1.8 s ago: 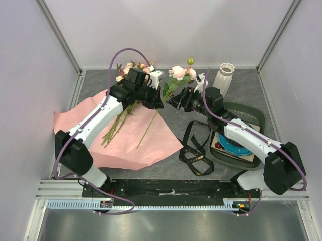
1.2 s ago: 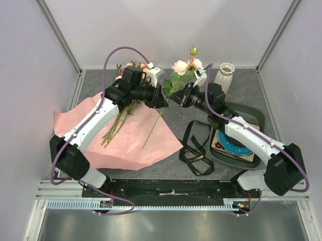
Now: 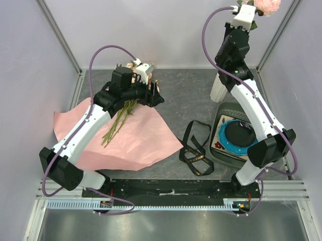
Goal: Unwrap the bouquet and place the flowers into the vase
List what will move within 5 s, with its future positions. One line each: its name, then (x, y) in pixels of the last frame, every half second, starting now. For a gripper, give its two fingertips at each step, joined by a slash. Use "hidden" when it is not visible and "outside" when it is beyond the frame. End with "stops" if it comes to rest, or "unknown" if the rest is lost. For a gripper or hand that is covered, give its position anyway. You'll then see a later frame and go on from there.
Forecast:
pink peony stem: (253, 18) (254, 17) (253, 23) (250, 39) (250, 56) stops
pale peach rose stem: (129, 95) (129, 95) (129, 95) (129, 95) (129, 95) (129, 95) (129, 95) (131, 92) (137, 83) (151, 73) (159, 72)
robot's left gripper: (156, 96)/(164, 100) (154, 96)/(163, 99) (155, 96)/(163, 99) (146, 93)/(154, 94) (131, 94)/(141, 93) (124, 102)/(130, 102) (126, 111)/(131, 112) (128, 114)/(129, 114) (138, 100)/(138, 100) (157, 97)/(157, 97) (166, 101)/(166, 101)
robot's right gripper: (243, 26)/(243, 26) (245, 25)/(245, 25) (247, 27)/(247, 27) (238, 46)/(240, 47) (221, 62)/(239, 67) (166, 99)/(183, 95) (157, 125)/(171, 119) (155, 124)/(168, 118) (156, 124)/(169, 118) (160, 93)/(174, 90) (160, 87)/(166, 85)

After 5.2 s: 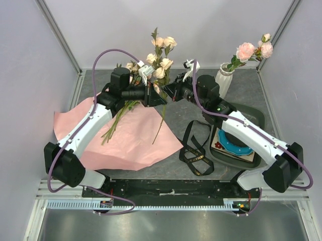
pale peach rose stem: (161, 73) (189, 43) hidden hidden hidden (243, 41) (253, 46) stops
orange peony stem: (138, 101) (138, 101) (138, 101) (138, 101) (138, 101) (138, 101) (138, 101) (138, 101) (139, 101) (141, 97) (144, 91)
robot's left gripper: (166, 102)/(166, 102) (154, 92)/(161, 95) (149, 90)/(156, 92) (148, 90)/(155, 92) (138, 89)/(146, 89) (123, 95)/(132, 93) (120, 105)/(125, 105) (122, 107)/(128, 107) (125, 110)/(128, 110) (130, 110)/(131, 110) (133, 99)/(133, 99)
robot's right gripper: (163, 87)/(163, 87) (202, 42)/(202, 42) (224, 16)/(224, 16) (236, 13)/(236, 13) (230, 43)/(230, 43) (214, 60)/(232, 62) (167, 108)/(183, 103) (163, 117)/(178, 111) (162, 118)/(178, 112) stops

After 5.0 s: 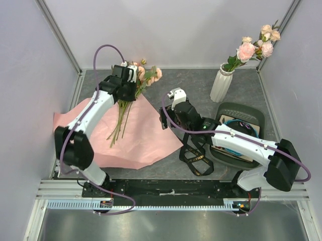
orange peony stem: (144, 90) (155, 82) (166, 85) (180, 50) (223, 19) (223, 16) (220, 17) (222, 20) (220, 39) (221, 48) (220, 47)
robot's left gripper: (134, 98)/(134, 98) (147, 95)/(147, 95) (152, 95)/(152, 95) (149, 92)/(156, 95) (144, 90)/(151, 91) (142, 88)/(149, 90) (142, 89)/(149, 90) (142, 89)/(149, 90) (141, 89)/(148, 90) (135, 92)/(144, 92) (123, 103)/(128, 103)
robot's right gripper: (161, 118)/(176, 112) (162, 90)/(174, 93) (154, 91)/(158, 93) (168, 71)/(168, 71) (227, 22)/(227, 22) (226, 22)/(226, 22) (225, 20)/(225, 20) (225, 22)/(225, 22) (222, 52)/(222, 52) (213, 67)/(229, 70) (201, 83)/(220, 86)

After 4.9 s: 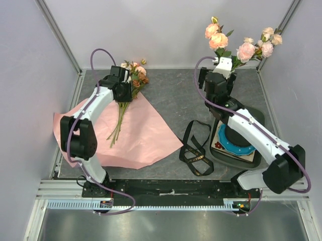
mauve rose stem: (118, 95) (118, 95) (116, 91) (112, 84) (118, 57) (141, 50) (192, 38) (243, 22) (240, 17) (247, 15) (247, 21)
cream white rose stem: (123, 93) (123, 93) (123, 90) (122, 84) (126, 85) (120, 90) (117, 92) stops
robot's left gripper: (125, 101)/(131, 101) (118, 105)/(121, 105) (120, 111)/(121, 111) (117, 107)/(117, 107) (123, 81)/(123, 81) (146, 86)/(146, 86) (156, 94)/(158, 96) (150, 91)/(158, 95) stops
robot's right gripper: (205, 78)/(224, 81) (185, 101)/(203, 100) (183, 102)/(200, 100) (178, 104)/(195, 102) (159, 104)/(174, 99) (144, 76)/(157, 74) (154, 75)/(154, 75) (237, 33)/(237, 33) (238, 24)/(238, 24) (245, 12)/(245, 12) (242, 27)/(242, 27)

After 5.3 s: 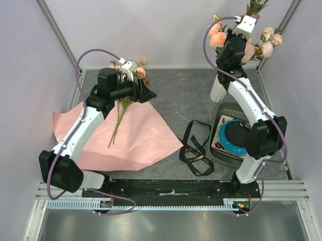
pink peony stem: (248, 56) (248, 56) (245, 50) (246, 48) (246, 48) (246, 48) (246, 48) (246, 48) (246, 48) (246, 48) hidden
pale peach rose stem: (256, 48) (257, 48) (247, 40) (245, 38) stops
orange peony stem: (221, 46) (222, 45) (214, 47) (215, 53) stops
mauve rose stem: (247, 24) (242, 33) (224, 35) (220, 36) stops
cream white rose stem: (117, 92) (117, 92) (117, 92) (117, 92) (117, 92) (116, 92) (111, 87) (88, 64) (128, 51) (163, 61) (207, 52)
robot's left gripper: (148, 92)/(156, 95) (148, 92)/(156, 95) (143, 90)/(151, 92) (132, 94)/(141, 93) (126, 94)/(135, 92) (117, 107)/(122, 105) (117, 109)/(117, 109) (99, 89)/(99, 89) (133, 84)/(133, 84) (162, 100)/(162, 100) (164, 101)/(168, 105)
robot's right gripper: (242, 31)/(242, 31) (233, 48)/(233, 48) (220, 57)/(234, 61) (221, 67)/(239, 72) (214, 80)/(231, 84) (177, 98)/(194, 96) (179, 99)/(195, 97) (172, 99)/(188, 96) (157, 89)/(172, 86) (161, 76)/(172, 73) (176, 72)/(176, 72)

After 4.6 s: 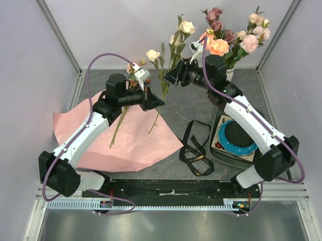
cream white rose stem: (170, 65) (223, 47) (251, 26) (252, 18) (252, 18) (245, 22) (238, 35) (241, 42) stops
robot's left gripper: (165, 103)/(165, 103) (160, 98)/(167, 103) (156, 97)/(164, 102) (154, 97)/(162, 101) (154, 97)/(162, 101) (154, 97)/(162, 101) (153, 97)/(161, 100) (134, 93)/(144, 93) (123, 105)/(128, 103) (123, 108)/(125, 108) (124, 109)/(124, 109)
robot's right gripper: (163, 76)/(169, 74) (200, 59)/(200, 59) (249, 30)/(249, 30) (256, 18)/(256, 18) (256, 19)/(256, 19) (248, 26)/(248, 26) (237, 52)/(237, 52) (226, 59)/(242, 63) (229, 63)/(248, 69) (195, 80)/(213, 81) (181, 89)/(199, 87)

